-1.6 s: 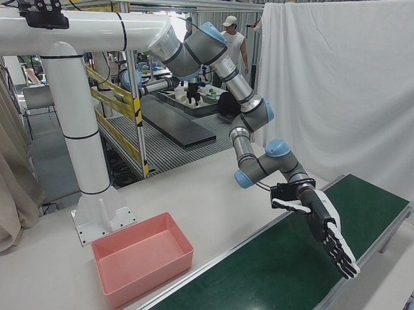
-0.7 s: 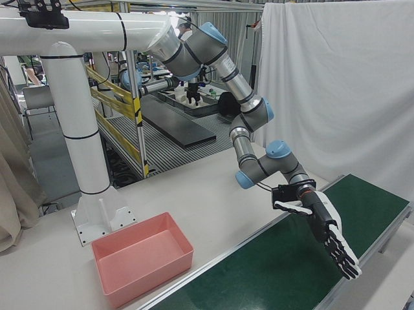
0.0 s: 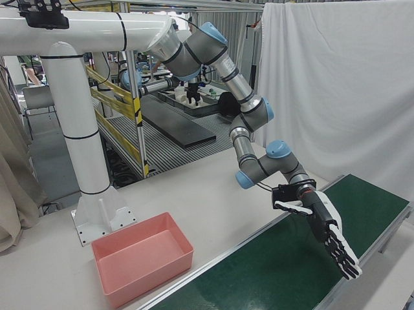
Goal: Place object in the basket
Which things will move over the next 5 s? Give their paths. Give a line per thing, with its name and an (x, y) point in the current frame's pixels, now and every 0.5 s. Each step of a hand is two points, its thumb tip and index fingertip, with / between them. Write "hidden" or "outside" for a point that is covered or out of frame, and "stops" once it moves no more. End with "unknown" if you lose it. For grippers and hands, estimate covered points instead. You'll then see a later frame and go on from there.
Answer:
clear plastic bottle with red cap: hidden hidden hidden hidden hidden hidden hidden hidden (166, 308) (180, 306) (198, 304)
five-fingered robot hand: (276, 203)/(361, 273) (276, 203)/(361, 273) (276, 203)/(361, 273) (276, 203)/(361, 273) (276, 203)/(361, 272) (277, 203)/(362, 272) (277, 203)/(362, 271) (277, 202)/(363, 271) (276, 203)/(362, 271) (272, 204)/(359, 268) (266, 206)/(354, 264)

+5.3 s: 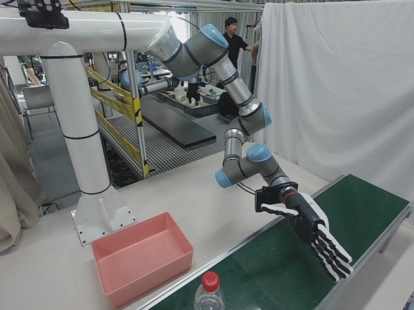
clear plastic bottle with red cap: (210, 302) (222, 296) (235, 289) (247, 283) (254, 277) (262, 271) (268, 266) (269, 259) (259, 252) (219, 243) (180, 235)
five-fingered robot hand: (262, 207)/(351, 261) (253, 213)/(339, 272) (245, 219)/(328, 284) (238, 224)/(319, 293) (236, 228)/(319, 299) (234, 232)/(320, 305) (236, 238)/(312, 302) (246, 248)/(283, 278) (242, 251)/(251, 259) (205, 236)/(210, 251) (168, 220)/(169, 242)

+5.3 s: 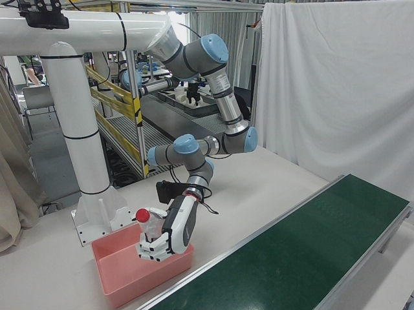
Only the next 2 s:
clear plastic bottle with red cap: (153, 229) (151, 226) (149, 223) (149, 241) (149, 254)
five-fingered robot hand: (142, 210)/(142, 236) (139, 197)/(136, 237) (135, 184)/(131, 237) (138, 180)/(134, 239) (140, 176)/(136, 240)

